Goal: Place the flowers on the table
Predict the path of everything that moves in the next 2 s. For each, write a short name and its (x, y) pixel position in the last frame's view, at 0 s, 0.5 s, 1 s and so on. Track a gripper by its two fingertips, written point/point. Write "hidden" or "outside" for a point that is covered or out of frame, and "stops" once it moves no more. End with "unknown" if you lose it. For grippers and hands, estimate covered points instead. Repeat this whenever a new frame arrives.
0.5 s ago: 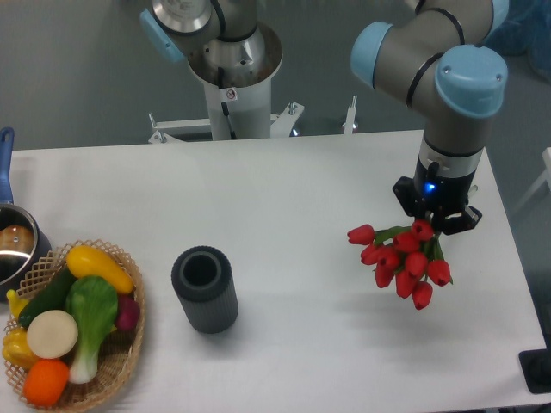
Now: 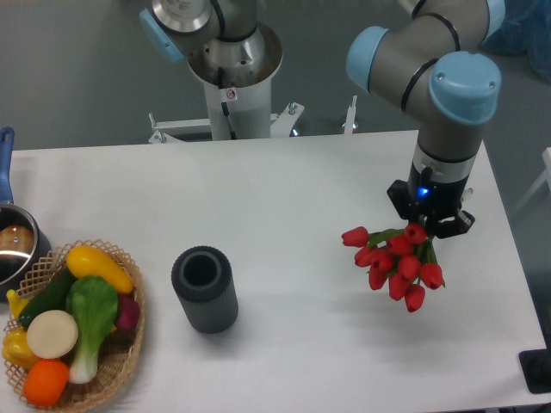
red tulip bouquet: (405, 251) (372, 266) (345, 281) (331, 294) (330, 300)
gripper: (420, 238)/(420, 238) (386, 255)/(386, 255) (359, 266)/(358, 266) (345, 288)/(334, 279) (363, 298)/(324, 267)

